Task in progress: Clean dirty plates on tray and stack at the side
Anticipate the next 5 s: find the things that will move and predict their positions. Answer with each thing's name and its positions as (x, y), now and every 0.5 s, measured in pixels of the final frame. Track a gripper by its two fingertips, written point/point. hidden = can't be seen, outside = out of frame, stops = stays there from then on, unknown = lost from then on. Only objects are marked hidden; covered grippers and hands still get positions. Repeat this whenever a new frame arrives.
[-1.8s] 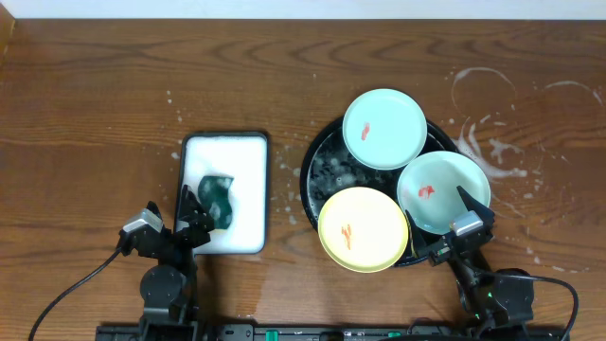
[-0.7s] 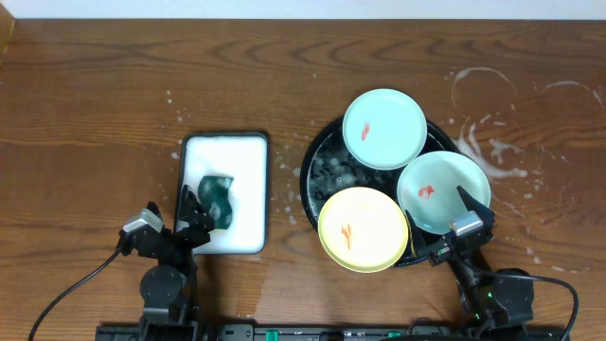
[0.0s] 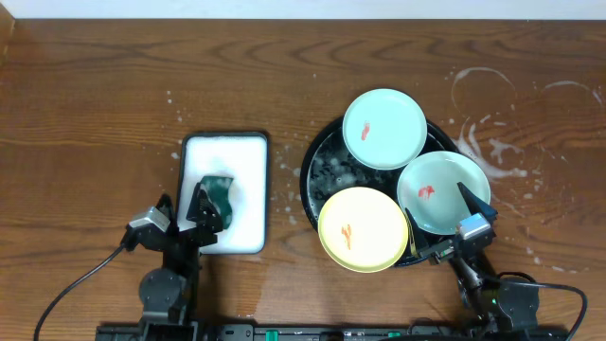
pale green plate: (384, 129) (384, 129) (384, 129) (384, 129) (384, 129) (384, 129) (384, 129) (384, 129) (384, 129) (380, 130) (370, 143)
green and yellow sponge: (215, 202) (215, 202) (215, 202) (215, 202) (216, 203) (215, 191) (216, 187) (220, 195) (232, 153) (250, 142) (304, 138)
robot's left gripper: (166, 194)/(197, 183) (140, 165)/(181, 151) (163, 177)/(205, 162) (184, 196)/(217, 186) (216, 205)/(221, 204) (215, 198)/(218, 197) (220, 178)/(223, 177) (219, 195)/(222, 194) (228, 142)/(231, 141) (245, 143)/(248, 142) (295, 123)/(298, 123)
robot's right gripper: (406, 209)/(455, 186) (422, 184)/(477, 156) (398, 149)/(444, 133) (388, 154)/(429, 137) (388, 155)/(429, 139) (388, 156)/(429, 139) (388, 156)/(429, 140) (402, 138)/(438, 135) (410, 123)/(440, 127) (415, 132)/(421, 133) (402, 151)/(402, 151)

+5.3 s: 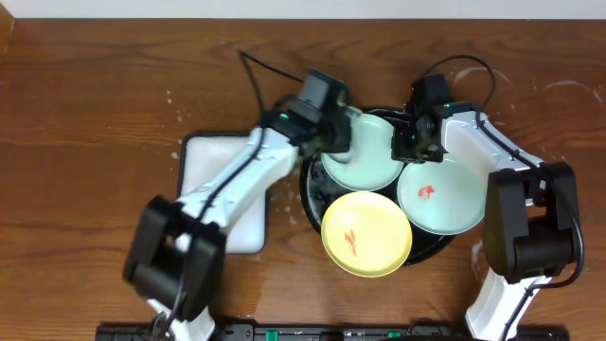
pale green plate: (363, 152) (364, 152) (364, 150) (365, 149) (363, 149) (364, 155) (362, 158) (360, 157) (365, 155) (375, 151) (386, 137)
yellow plate: (366, 234) (366, 234) (358, 230) (355, 228) (357, 230) (364, 236) (369, 240) stops
green and yellow sponge: (342, 135) (360, 157) (342, 141) (370, 134) (343, 126) (364, 151) (354, 155) (331, 140) (280, 152) (220, 181) (220, 199)
robot's left gripper: (339, 133)/(342, 132) (359, 158)/(362, 157) (338, 136)/(341, 136) (370, 129)/(372, 129) (339, 124)/(342, 124) (361, 150)/(364, 149) (357, 167)/(360, 166) (329, 139)/(332, 139) (266, 138)/(270, 138) (209, 180)/(215, 178) (198, 186)/(227, 177)
robot's right gripper: (401, 155)/(401, 155) (401, 155)/(401, 155) (402, 156)/(402, 156) (403, 157)/(403, 157) (401, 157)/(401, 157) (401, 160)/(401, 160) (400, 160)/(400, 160) (399, 160)/(399, 160) (399, 159)/(399, 159) (424, 137)/(424, 137) (421, 126)/(421, 126)

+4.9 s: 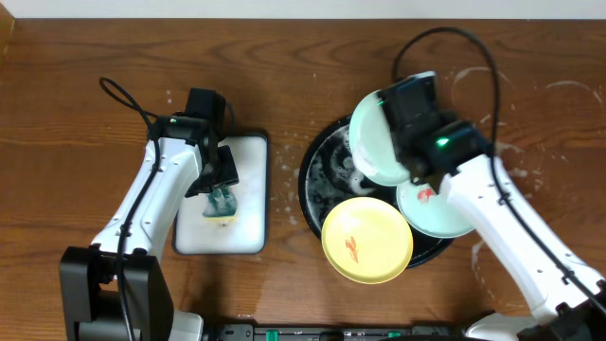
pale green plate: (388, 138) (379, 133) (367, 135) (369, 135) (370, 134) (373, 131) (373, 131) (376, 130) (379, 130) (381, 131) (401, 143)
robot's right gripper: (426, 127)/(426, 127) (411, 124)/(411, 124) (396, 127)/(396, 127) (397, 127)/(397, 127) (398, 126)/(398, 126) (403, 122)/(403, 122) (402, 122)/(402, 122) (405, 121)/(405, 121) (400, 119)/(400, 119) (393, 121)/(393, 121) (437, 129)/(437, 129)

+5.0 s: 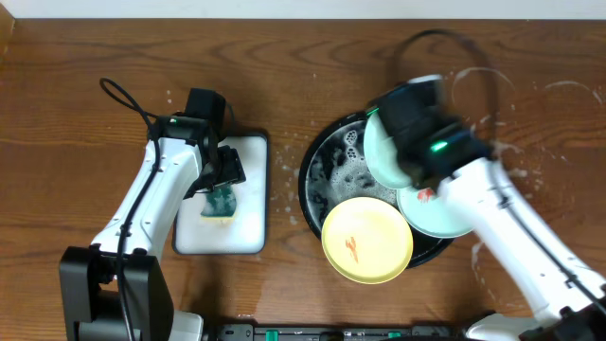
pale green plate: (401, 143) (507, 127) (544, 180) (532, 189) stops
pale green plate: (443, 195) (443, 195) (443, 195) (443, 195) (444, 195) (439, 189) (404, 157) (383, 153) (380, 159) stops
robot's right gripper: (437, 129)/(437, 129) (553, 151)/(553, 151) (581, 209)/(581, 209) (553, 170)/(569, 192) (488, 191)/(511, 203) (487, 209)/(487, 209) (462, 155)/(462, 155) (410, 166)/(413, 167) (422, 137)/(433, 138) (418, 161)/(425, 162) (419, 162)/(419, 162)

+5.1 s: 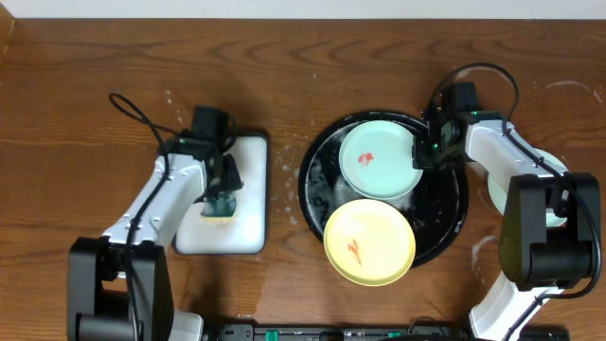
pale green plate: (381, 160) (381, 160) (381, 160) (381, 160) (381, 160) (381, 160) (380, 161) (370, 169) (366, 169) stops
yellow plate: (369, 242) (369, 242) (369, 242) (369, 242) (369, 242) (369, 243) (368, 244) (376, 253) stops
green and yellow sponge: (220, 199) (220, 191) (220, 197) (220, 199) (221, 184) (259, 156) (344, 136) (369, 165) (347, 158) (369, 167) (349, 162)
robot's left gripper: (205, 188)/(227, 181) (218, 183)/(220, 183) (203, 196)/(228, 187) (209, 202)/(227, 196) (217, 196)/(220, 195) (242, 162)/(245, 162) (341, 138)/(343, 138) (367, 168)/(369, 168) (335, 158)/(337, 158) (368, 166)/(371, 166) (346, 167)/(348, 167)
robot's right gripper: (419, 162)/(419, 162) (419, 162)/(419, 162) (419, 163)/(419, 163) (419, 163)/(419, 163) (419, 163)/(419, 163) (419, 163)/(419, 163) (417, 164)/(417, 164) (406, 167)/(406, 167) (402, 168)/(402, 168) stops

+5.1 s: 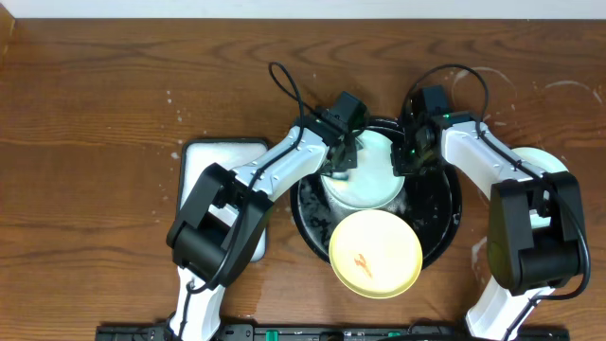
pale green plate: (364, 170) (364, 168) (363, 169) (358, 172) (355, 173) (355, 173) (362, 169) (380, 160) (398, 150) (398, 149) (393, 151)
yellow plate: (376, 254) (370, 252) (373, 254) (379, 255) (383, 256) (383, 256) (384, 257) (384, 259) stops
green and yellow sponge: (343, 160) (355, 153) (355, 162) (335, 161) (295, 158) (255, 165) (243, 177) (230, 175) (217, 174) (216, 180) (221, 193)
robot's left gripper: (334, 158)/(337, 158) (352, 151)/(355, 151) (359, 169)/(362, 169) (327, 157)/(329, 156) (302, 145)/(305, 145) (231, 173)/(234, 172) (236, 175)/(239, 174) (207, 174)/(213, 172) stops
robot's right gripper: (400, 169)/(400, 169) (400, 169)/(400, 169) (400, 169)/(400, 169) (398, 169)/(398, 169) (394, 171)/(394, 171) (394, 171)/(394, 171) (400, 176)/(400, 176) (431, 142)/(431, 142) (422, 128)/(422, 128) (412, 129)/(412, 129) (411, 129)/(411, 129)

